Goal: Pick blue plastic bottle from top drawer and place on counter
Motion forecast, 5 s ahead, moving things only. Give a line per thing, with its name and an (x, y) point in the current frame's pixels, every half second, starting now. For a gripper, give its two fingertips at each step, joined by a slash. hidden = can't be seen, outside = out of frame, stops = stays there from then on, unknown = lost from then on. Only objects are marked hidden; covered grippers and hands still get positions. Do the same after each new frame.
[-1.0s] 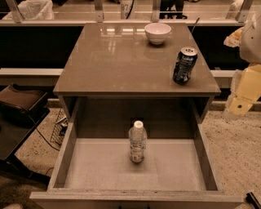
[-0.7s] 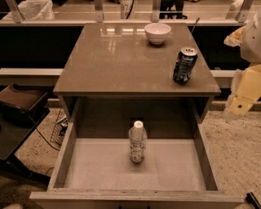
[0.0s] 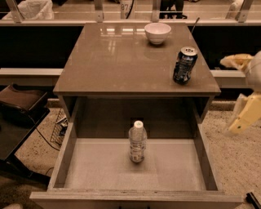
clear plastic bottle with white cap: (138, 142) (138, 142) (138, 142) (138, 142) (138, 142) (138, 142) (138, 142) (138, 142) (138, 142) (137, 143) (133, 145)
robot gripper with yellow fingers: (221, 62)/(226, 132) (220, 74)/(230, 145) (216, 80)/(232, 151) (215, 84)/(228, 154) (200, 100)/(206, 162) (183, 114)/(184, 168) (169, 122)/(168, 173) (156, 119)/(155, 170) (145, 116)/(143, 168) (131, 123)/(129, 158) (127, 129)/(124, 151)

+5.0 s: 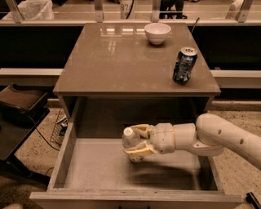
clear plastic bottle with white cap: (133, 145) (129, 135) (125, 126) (123, 93) (132, 73) (132, 60) (115, 51) (101, 45) (92, 45) stops
robot gripper with yellow fingers: (127, 129)/(124, 151) (124, 119)/(120, 142) (122, 108)/(115, 132) (122, 75)/(111, 94) (132, 55)/(118, 70) (133, 43)/(118, 55) (115, 35)/(100, 43) (102, 30)/(87, 38) (92, 30)/(77, 39) stops

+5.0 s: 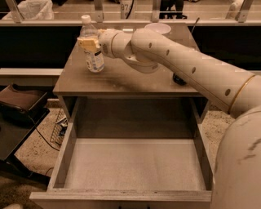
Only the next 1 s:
robot gripper with yellow fingers: (92, 31)/(78, 40) (96, 31)/(76, 42) (108, 29)/(71, 50)

